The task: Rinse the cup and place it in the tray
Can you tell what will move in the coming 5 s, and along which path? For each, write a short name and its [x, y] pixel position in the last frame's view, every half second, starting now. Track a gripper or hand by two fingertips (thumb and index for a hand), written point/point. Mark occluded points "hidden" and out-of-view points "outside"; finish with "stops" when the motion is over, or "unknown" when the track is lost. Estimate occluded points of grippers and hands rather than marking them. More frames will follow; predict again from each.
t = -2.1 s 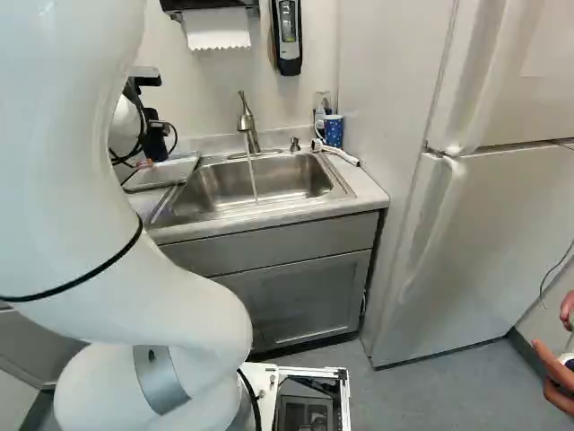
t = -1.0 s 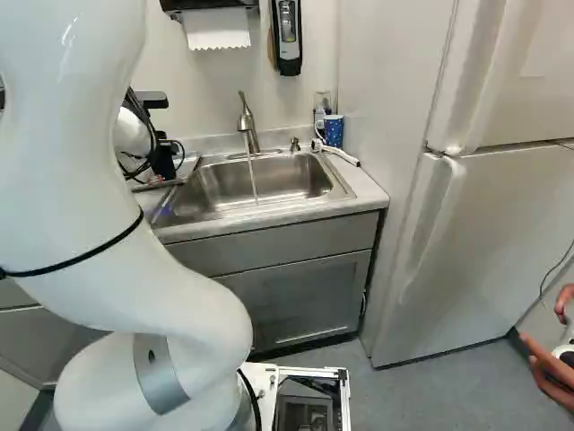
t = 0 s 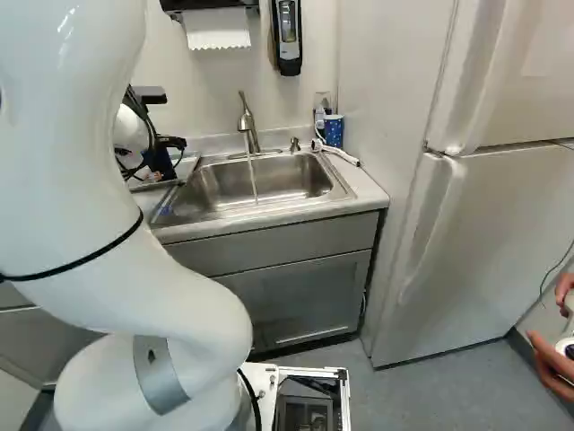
black robot gripper: [130, 151]/[182, 145] [125, 140]/[179, 136] [121, 129]/[175, 125] [119, 119]/[173, 113] [127, 110]/[181, 103] [138, 102]/[191, 95] [153, 98]/[205, 92] [168, 96]/[218, 88] [177, 86]/[225, 79] [184, 84]/[232, 77] [191, 84]/[237, 77]
human hand on the left: [535, 351]/[527, 331] [538, 333]/[537, 316] [543, 317]/[548, 304] [552, 302]/[564, 286] [556, 300]/[566, 284] [557, 299]/[566, 283] [555, 302]/[565, 286] [554, 304]/[564, 290] stops
human hand on the right: [570, 287]/[564, 315] [572, 275]/[568, 298] [572, 262]/[572, 282] outside outside outside outside outside outside outside outside

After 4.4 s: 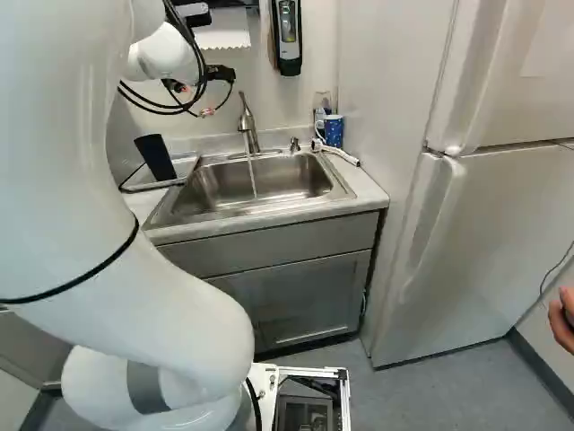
black robot gripper: [183, 84]/[231, 77] [190, 84]/[236, 77] [197, 84]/[241, 77] [199, 85]/[243, 78] [201, 85]/[244, 78] [202, 85]/[245, 78] [201, 86]/[245, 79] [200, 87]/[245, 81] [200, 88]/[245, 82] stops
human hand on the left: [552, 303]/[562, 288] [554, 306]/[564, 291] [556, 309]/[566, 293] [555, 311]/[565, 296] [553, 313]/[562, 298] [551, 314]/[559, 300] [548, 313]/[556, 299] [546, 314]/[554, 301] [547, 314]/[556, 300] stops

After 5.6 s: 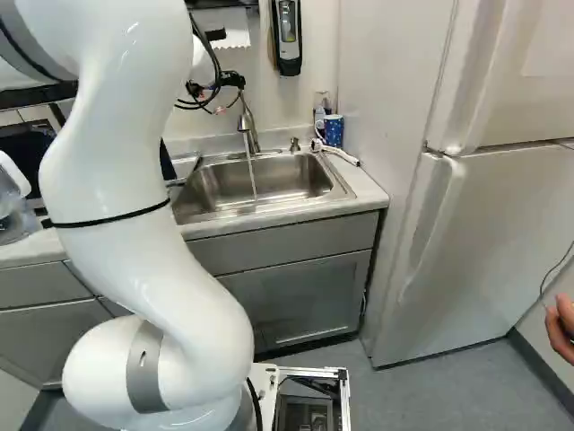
black robot gripper: [198, 92]/[242, 84] [196, 92]/[240, 84] [198, 92]/[242, 85] [197, 93]/[242, 86] [196, 95]/[241, 88] [195, 96]/[240, 90] [188, 98]/[234, 91] [183, 106]/[229, 97] [183, 119]/[229, 108] [186, 130]/[233, 120] [193, 139]/[240, 131]
human hand on the left: [549, 309]/[560, 295] [552, 307]/[562, 294] [555, 305]/[567, 291] [555, 304]/[568, 290] [551, 304]/[565, 290] [548, 304]/[562, 290] [545, 306]/[558, 292] [541, 310]/[553, 295] [538, 312]/[549, 298] stops
human hand on the right: outside outside outside outside outside outside [572, 251]/[570, 261] [570, 255]/[572, 268] [566, 259]/[571, 274] [564, 260]/[571, 277] [565, 263]/[571, 279]

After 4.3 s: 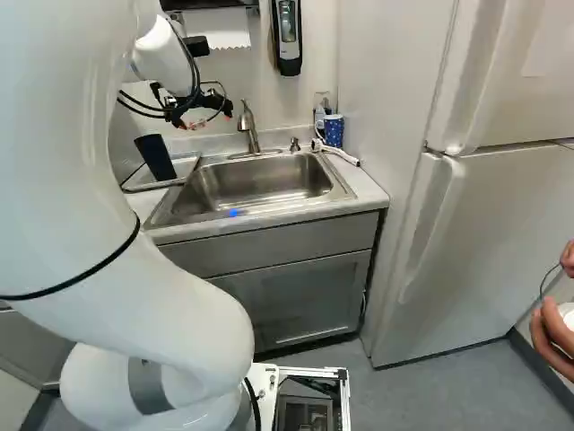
dark blue cup: [156, 158] [156, 158] [156, 158] [156, 158] [156, 158] [156, 158] [157, 157] [161, 154] [166, 149] [167, 146] [169, 142]
black robot gripper: [184, 127]/[230, 116] [190, 136]/[237, 127] [196, 145]/[245, 138] [203, 154]/[253, 149] [213, 154]/[259, 149] stops
human hand on the left: [536, 312]/[547, 298] [536, 314]/[547, 300] [536, 316]/[547, 302] [535, 318]/[547, 304] [544, 333]/[551, 312] outside outside outside outside outside outside
human hand on the right: [564, 260]/[570, 276] [565, 262]/[571, 278] [565, 264]/[571, 280] [566, 267]/[571, 283] [572, 270]/[571, 282] outside outside outside outside outside outside

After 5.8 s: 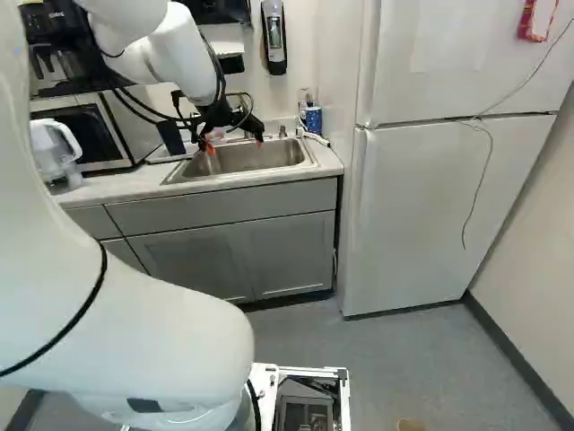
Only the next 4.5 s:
black robot gripper: [213, 154]/[259, 147] [213, 154]/[259, 147] [214, 157]/[261, 150] [216, 159]/[262, 154] [219, 162]/[264, 158] [222, 168]/[269, 165] [225, 175]/[274, 174] [229, 189]/[277, 187] [230, 201]/[280, 197] [231, 209]/[281, 202]

